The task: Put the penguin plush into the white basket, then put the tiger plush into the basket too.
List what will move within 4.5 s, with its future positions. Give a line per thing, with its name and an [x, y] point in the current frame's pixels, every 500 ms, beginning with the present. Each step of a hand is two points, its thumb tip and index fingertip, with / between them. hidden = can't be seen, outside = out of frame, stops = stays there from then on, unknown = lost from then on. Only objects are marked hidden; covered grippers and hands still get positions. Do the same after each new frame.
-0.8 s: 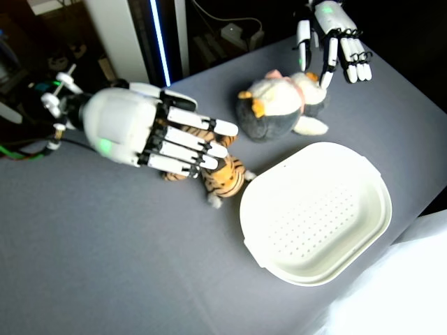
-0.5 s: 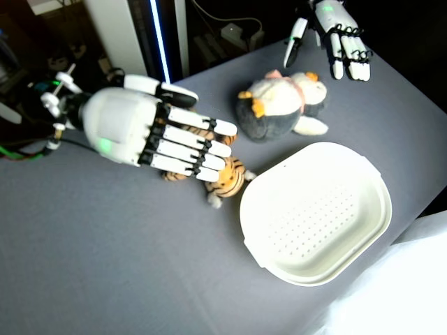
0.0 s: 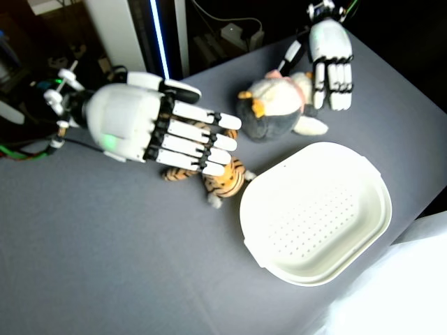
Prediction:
gray and white penguin plush: [281, 106] [283, 102] [309, 124] [335, 146] [347, 155] [349, 158] stops
orange striped tiger plush: [207, 155] [207, 155] [207, 155] [207, 155] [207, 155] [207, 155] [207, 155] [220, 165] [252, 190] [285, 216]
left robot hand: [200, 94]/[240, 124] [198, 100]/[237, 126] [198, 103]/[237, 128] [198, 106]/[237, 130] [195, 111]/[231, 130] [192, 117]/[222, 129] [189, 124]/[214, 132] [202, 131]/[227, 137] [235, 138]/[271, 144] [268, 146]/[316, 151]
right robot hand: [279, 73]/[318, 107] [288, 73]/[314, 102] [310, 95]/[347, 127] [332, 116]/[379, 152] [328, 108]/[383, 134] [307, 81]/[368, 88] [298, 69]/[364, 67] [298, 67]/[365, 63] [299, 66]/[367, 58] [300, 65]/[368, 52]

